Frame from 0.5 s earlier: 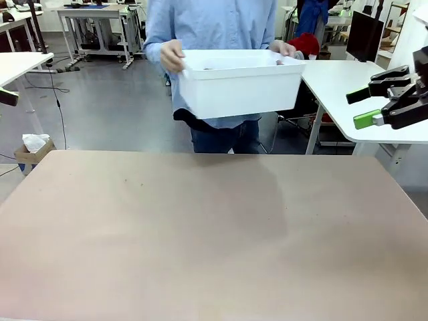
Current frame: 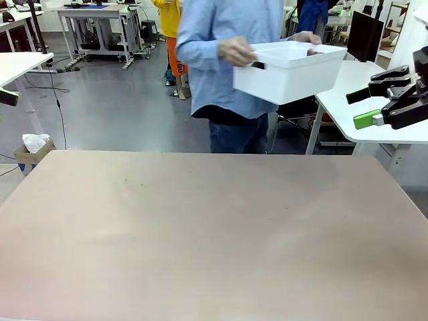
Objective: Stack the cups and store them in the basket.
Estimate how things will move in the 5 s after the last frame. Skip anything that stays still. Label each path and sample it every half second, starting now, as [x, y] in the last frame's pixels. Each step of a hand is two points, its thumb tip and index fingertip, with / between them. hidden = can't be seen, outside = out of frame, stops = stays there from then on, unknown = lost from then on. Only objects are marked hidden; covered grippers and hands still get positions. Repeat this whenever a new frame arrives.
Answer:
white plastic basket: [290, 70] [315, 61] [341, 52] [354, 64] [364, 80] [366, 85] stops
hand on the left: [253, 50]/[257, 59] [298, 43]/[303, 52] [342, 36]/[350, 45] [363, 50]/[370, 58] [379, 70]/[384, 77] [380, 75]/[385, 82] [379, 75]/[384, 82] [322, 104]/[318, 112] [291, 127]/[287, 134] [275, 124]/[272, 132] [265, 128]/[261, 136]
hand on the right: [314, 43]/[320, 44] [319, 35]/[324, 35] [323, 26]/[328, 27] [336, 39]/[341, 39] [351, 56]/[356, 57] [354, 60]/[360, 61] [354, 60]/[360, 61] outside outside outside outside

